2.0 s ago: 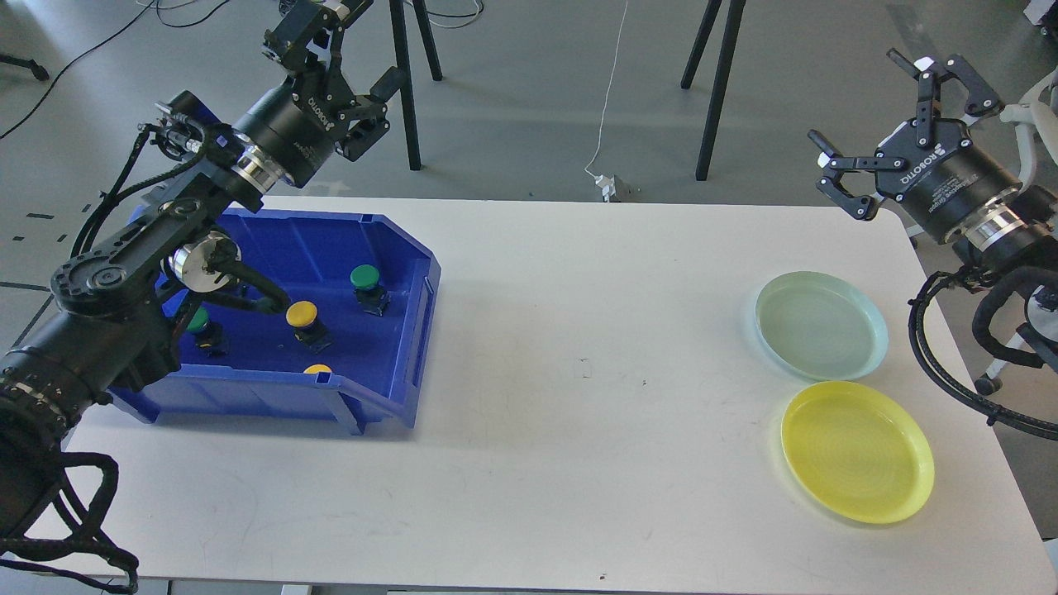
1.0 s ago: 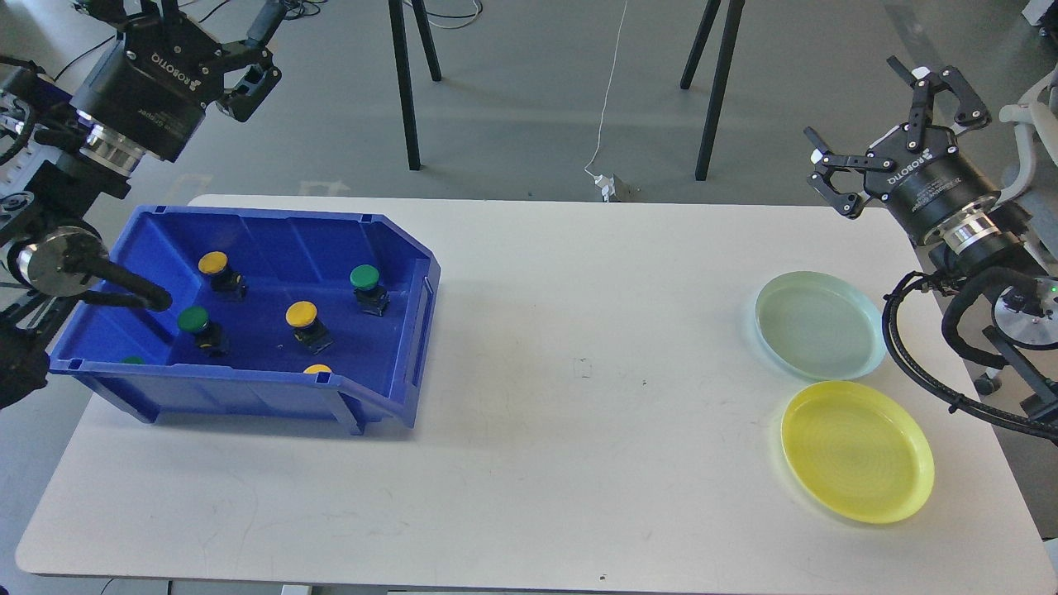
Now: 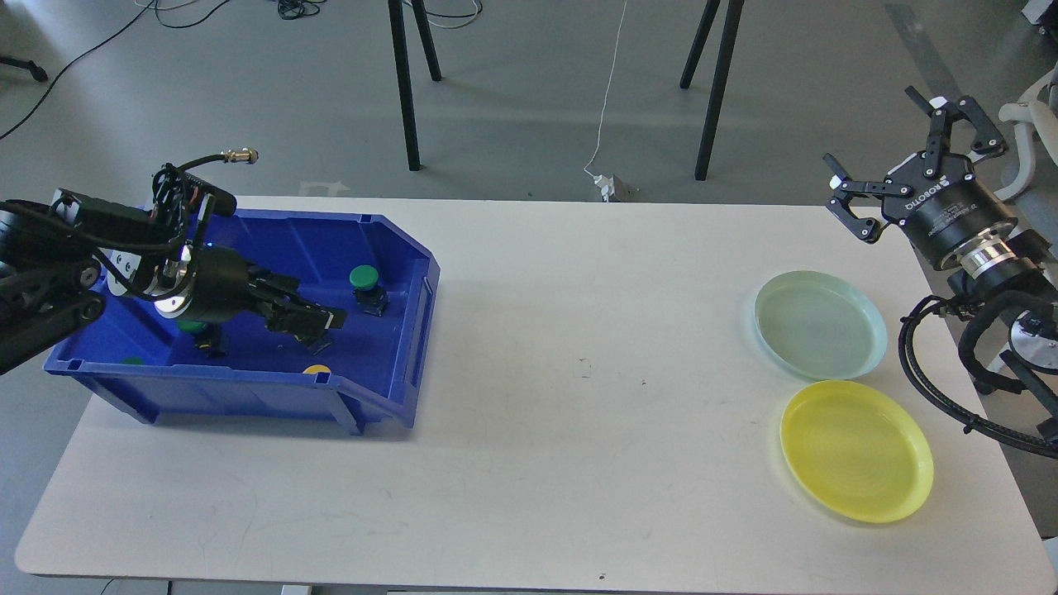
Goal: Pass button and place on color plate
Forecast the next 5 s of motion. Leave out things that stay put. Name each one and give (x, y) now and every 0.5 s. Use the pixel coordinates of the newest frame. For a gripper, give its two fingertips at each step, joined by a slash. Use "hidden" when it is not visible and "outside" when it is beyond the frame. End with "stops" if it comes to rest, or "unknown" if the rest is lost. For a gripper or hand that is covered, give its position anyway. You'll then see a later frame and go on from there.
yellow push button: (306, 324) (307, 324) (307, 324) (307, 324) (315, 298) (334, 231) (467, 109) (525, 132) stops
robot's left gripper: (327, 317)/(282, 289) (327, 328)/(278, 307) (321, 327)/(271, 309) (320, 327)/(282, 315) (299, 319)/(294, 318) (287, 286)/(284, 285) (416, 100)/(416, 104) (506, 125)/(506, 130) stops
robot's right gripper: (907, 91)/(831, 152) (905, 106)/(831, 166) (905, 116)/(831, 175) (906, 124)/(832, 182) (907, 130)/(834, 187) (910, 133)/(837, 189) (866, 132)/(798, 202) (766, 131)/(703, 197) (649, 118)/(588, 179) (567, 105)/(519, 172) (546, 93)/(502, 157)

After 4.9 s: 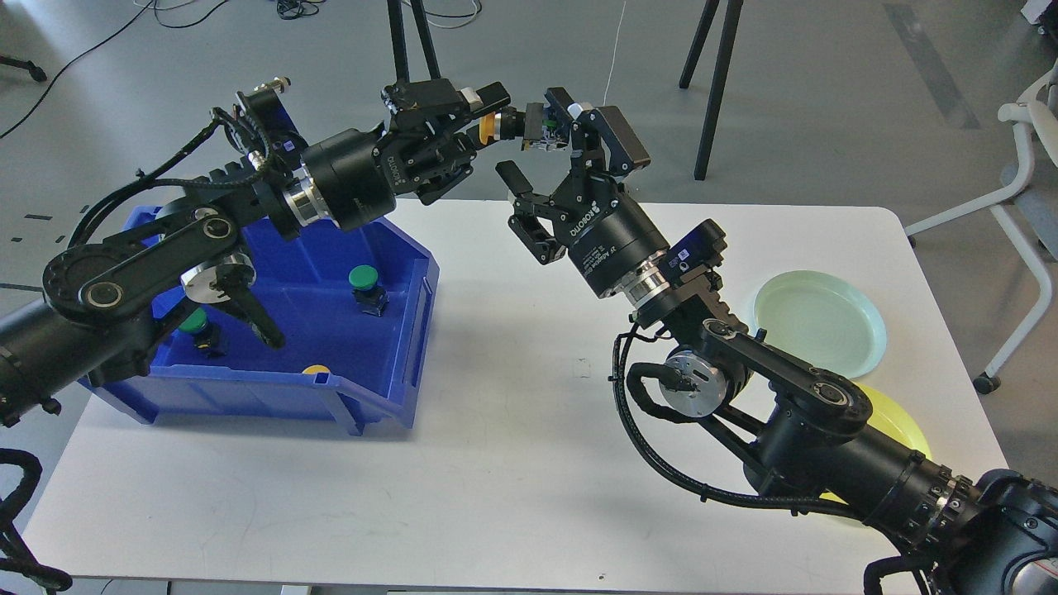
yellow push button: (524, 126) (520, 124) (514, 123) (506, 125) (626, 211) (780, 318) (915, 422) (833, 435) (818, 436) stops
robot's left gripper: (503, 119)/(503, 124) (499, 117)/(499, 122) (499, 116)/(500, 123) (489, 91)/(492, 145) (487, 89)/(490, 145) (477, 81)/(484, 140) (371, 51)/(373, 109) (246, 266)/(195, 256) (207, 325)/(151, 312) (222, 326)/(168, 317) (218, 319)/(164, 310)
robot's right gripper: (547, 94)/(501, 160) (544, 93)/(513, 138) (521, 101)/(509, 118) (520, 101)/(510, 118) (591, 105)/(582, 118) (922, 318)/(916, 330) (952, 401)/(948, 428) (925, 354)/(910, 407) outside/(1050, 122) stops

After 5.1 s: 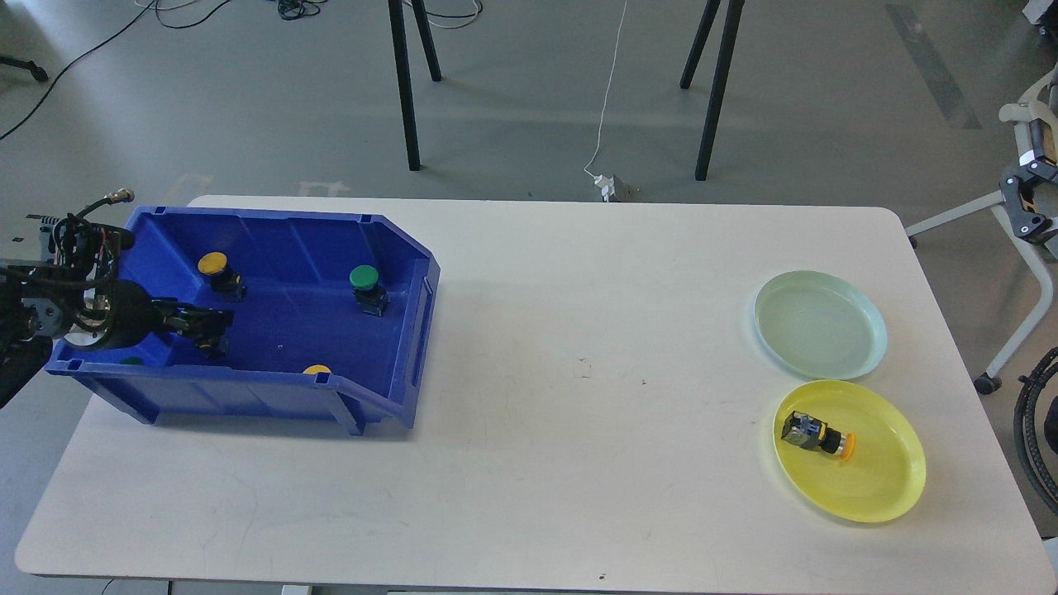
green push button: (202, 331) (202, 330) (209, 329) (219, 320) (306, 221) (531, 148) (530, 150) (524, 149) (526, 139) (519, 134) (751, 223)
robot's left gripper: (218, 320)/(164, 310) (214, 337)/(171, 329) (219, 330)/(184, 323) (205, 326)/(202, 325) (260, 209)/(257, 209) (508, 154)/(507, 157) (504, 148)/(503, 151) (500, 146)/(499, 149) (499, 135)/(494, 150) (485, 113)/(477, 164) (484, 111)/(476, 162)
robot's right gripper: outside/(1046, 116) outside/(1044, 125) outside/(1043, 131) outside/(1043, 133) outside/(1018, 153) (779, 181)/(710, 232) (565, 124)/(532, 188) (556, 105)/(524, 162) (533, 119)/(529, 125) (533, 119)/(531, 122) (830, 178)/(827, 181)

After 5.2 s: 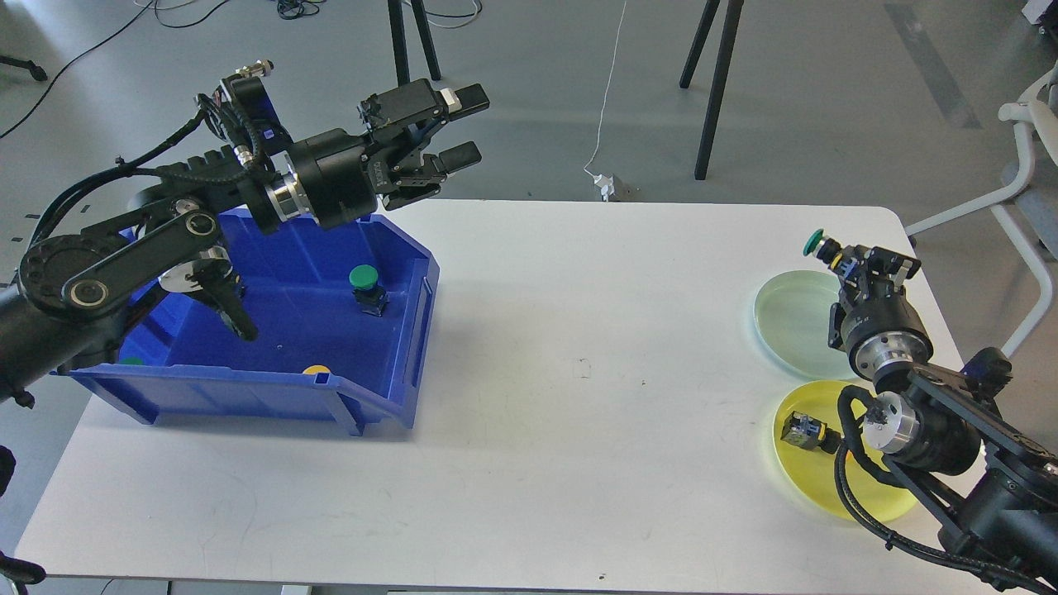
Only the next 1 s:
green push button: (835, 255) (832, 318) (836, 309)
robot's left gripper: (480, 109)/(473, 161) (480, 109)/(472, 161) (462, 84)/(466, 145)
robot's right gripper: (851, 233)/(849, 235) (866, 295)/(832, 349) (858, 211)/(818, 271)

